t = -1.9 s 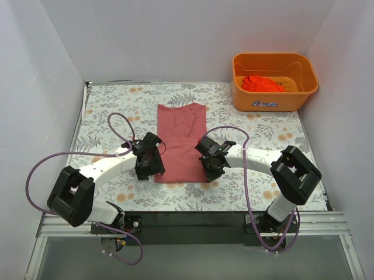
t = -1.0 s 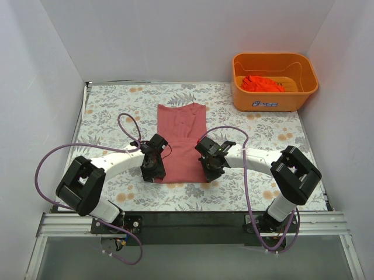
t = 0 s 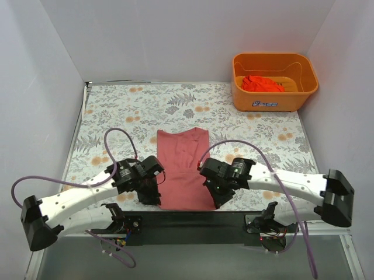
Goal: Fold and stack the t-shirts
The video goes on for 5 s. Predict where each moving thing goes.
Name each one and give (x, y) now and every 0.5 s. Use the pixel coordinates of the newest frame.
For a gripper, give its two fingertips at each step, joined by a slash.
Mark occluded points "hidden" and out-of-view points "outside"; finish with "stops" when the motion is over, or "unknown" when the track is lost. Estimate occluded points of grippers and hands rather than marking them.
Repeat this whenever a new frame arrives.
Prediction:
dusty pink t-shirt: (185, 170) (186, 163) (186, 162) (185, 158) (184, 155) stops
robot's left gripper: (158, 203)/(160, 203) (160, 179)/(162, 178) (158, 163)/(160, 162) (156, 152)/(158, 151) (156, 149)/(160, 147) (152, 142)/(159, 138) (162, 140)/(165, 138) (157, 136)/(168, 128) (162, 174)/(165, 171) (153, 168)/(160, 163) (131, 149)/(145, 141)
robot's right gripper: (217, 206)/(217, 206) (220, 176)/(220, 176) (215, 157)/(215, 157) (208, 141)/(208, 141) (207, 146)/(210, 145) (203, 139)/(208, 138) (193, 138)/(198, 138) (197, 132)/(201, 133) (199, 167)/(201, 168) (195, 163)/(197, 164) (168, 168)/(171, 170)

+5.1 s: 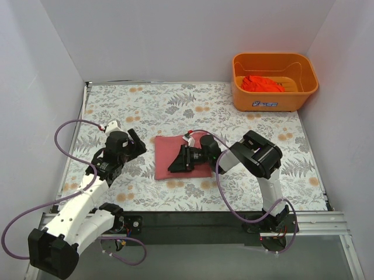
dusty pink t-shirt: (183, 155) (183, 155) (183, 155) (183, 155) (182, 155) (188, 154) (232, 144) (267, 140) (277, 138) stops
robot's left gripper: (130, 150)/(144, 143) (135, 153)/(150, 147) (147, 166)/(161, 159) (149, 168)/(163, 161) (150, 161)/(164, 155) (147, 153)/(162, 148) (138, 144)/(153, 139) (137, 145)/(152, 140) stops
robot's right gripper: (168, 169)/(170, 171) (183, 153)/(186, 153) (207, 155)/(215, 155) (204, 167)/(212, 166) (200, 167)/(205, 167) (210, 162)/(210, 162) (262, 147)/(262, 147) (296, 148)/(296, 148) (298, 140)/(309, 145) (276, 150)/(283, 160) (272, 145)/(275, 154)

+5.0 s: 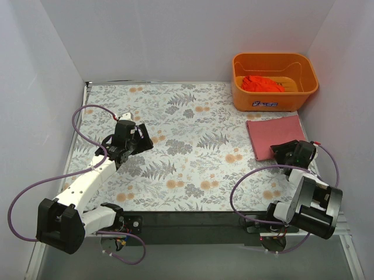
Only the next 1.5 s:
dusty pink t-shirt: (278, 138) (278, 129) stops
robot's left gripper: (138, 147)/(152, 142) (138, 147)/(152, 142) (137, 147)/(152, 142) (117, 136)/(133, 128)
robot's right gripper: (273, 146)/(276, 155) (273, 137)/(276, 144) (278, 129)/(287, 137) (277, 119)/(298, 124)

